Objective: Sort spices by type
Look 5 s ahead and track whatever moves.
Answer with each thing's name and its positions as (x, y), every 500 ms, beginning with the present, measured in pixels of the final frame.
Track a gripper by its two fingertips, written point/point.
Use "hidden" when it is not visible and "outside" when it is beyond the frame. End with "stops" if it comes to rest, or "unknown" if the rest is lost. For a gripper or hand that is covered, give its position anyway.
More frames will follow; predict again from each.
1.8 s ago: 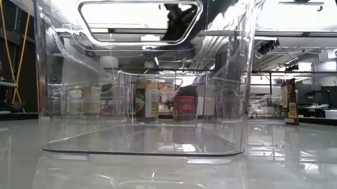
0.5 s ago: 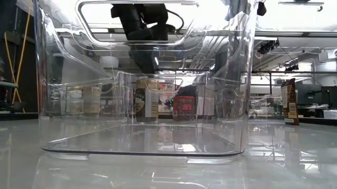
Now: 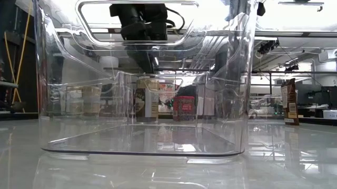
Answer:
spice jar with tan lid: (147, 101) (147, 101) (147, 101) (147, 101) (147, 101) (147, 101) (146, 61) (117, 67) (107, 87) (107, 100) (107, 101)
robot's left gripper: (153, 78)/(150, 72) (154, 79)/(154, 76) (156, 77)/(155, 72) (156, 77)/(156, 72) (154, 89)/(152, 86) (153, 93)/(149, 91) (150, 60)/(150, 56) (100, 70)/(108, 69) (106, 84)/(115, 84) (105, 93)/(117, 94) (109, 78)/(121, 77)
robot's right gripper: (226, 22)/(226, 22) (226, 23)/(226, 23) (226, 23)/(226, 23) (226, 23)/(226, 23) (225, 31)/(225, 31) (223, 34)/(223, 34) (223, 34)/(223, 34) (217, 32)/(217, 32) (215, 30)/(215, 30) stops

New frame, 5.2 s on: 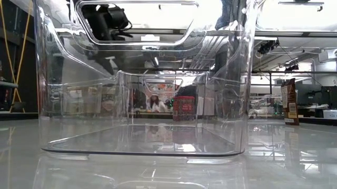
robot's left gripper: (114, 74)/(123, 73) (117, 90)/(117, 90) (115, 89)/(115, 89) (126, 67)/(126, 67) outside outside outside outside (103, 78)/(103, 78) (127, 56)/(127, 56) (127, 60)/(127, 57)

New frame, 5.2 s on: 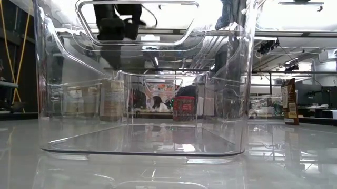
spice jar with tan lid: (113, 100) (111, 101) (110, 102) (105, 111) (105, 111) (109, 111) (108, 111) (108, 111) (125, 102) (142, 79) (138, 92)
robot's left gripper: (116, 71)/(118, 65) (112, 79)/(113, 74) (110, 86)/(113, 82) (112, 88)/(115, 85) (104, 91)/(85, 88) (122, 98)/(100, 104) (124, 103)/(101, 110) (127, 109)/(108, 116) (141, 91)/(137, 94) (144, 68)/(151, 61) (131, 90)/(142, 86)
robot's right gripper: (215, 30)/(215, 30) (210, 40)/(210, 40) stops

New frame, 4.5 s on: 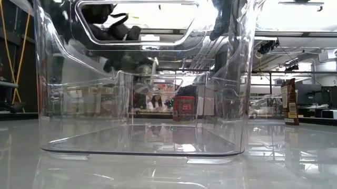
spice jar with tan lid: (142, 79) (138, 92) (134, 99) (134, 99) (135, 100) (137, 100) (142, 101) stops
robot's left gripper: (144, 68)/(151, 61) (131, 90)/(142, 86) (134, 89)/(145, 84) (135, 88)/(146, 85) (135, 89)/(145, 87) (138, 91)/(149, 88) (138, 89)/(151, 86) (143, 72)/(153, 70) (153, 64)/(160, 59) (145, 80)/(154, 73) (142, 88)/(150, 84)

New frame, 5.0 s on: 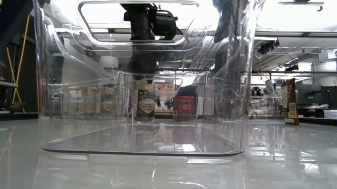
spice jar with tan lid: (144, 101) (132, 92) (120, 82) (102, 86) (84, 92) (74, 98) (74, 99) stops
robot's left gripper: (142, 88)/(150, 84) (141, 96)/(146, 94) (127, 50)/(133, 47) (105, 77)/(111, 76) (75, 86)/(82, 89) (66, 90)/(75, 95) (65, 85)/(76, 90) (66, 78)/(78, 81) (59, 83)/(71, 88) (72, 72)/(84, 74) (59, 68)/(70, 68)
robot's right gripper: (214, 43)/(214, 43) (214, 43)/(214, 43) (213, 43)/(213, 43) (213, 43)/(213, 43) (210, 41)/(210, 41) (210, 41)/(210, 41) (210, 41)/(210, 41) (207, 39)/(207, 39) stops

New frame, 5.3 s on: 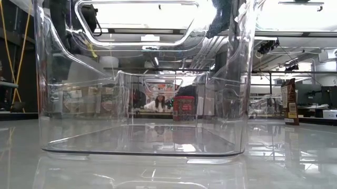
red spice tin: (184, 108) (184, 108) (184, 108) (184, 108) (184, 108) (184, 108) (184, 108) (184, 108) (184, 103) (194, 77) (237, 64)
robot's left gripper: (65, 81)/(66, 81) (60, 90)/(60, 90) (63, 90)/(63, 90) (64, 90)/(64, 90) (65, 87)/(65, 87) (110, 42)/(110, 42) outside outside outside (117, 1)/(117, 1) (142, 14)/(142, 13)
robot's right gripper: (206, 38)/(206, 38) (206, 38)/(206, 38) (205, 38)/(205, 38) (205, 38)/(205, 38) (205, 38)/(205, 38) (202, 40)/(202, 41) (190, 78)/(188, 77) (185, 96)/(180, 94) (188, 110)/(181, 107) (189, 83)/(190, 83) (238, 63)/(246, 62)

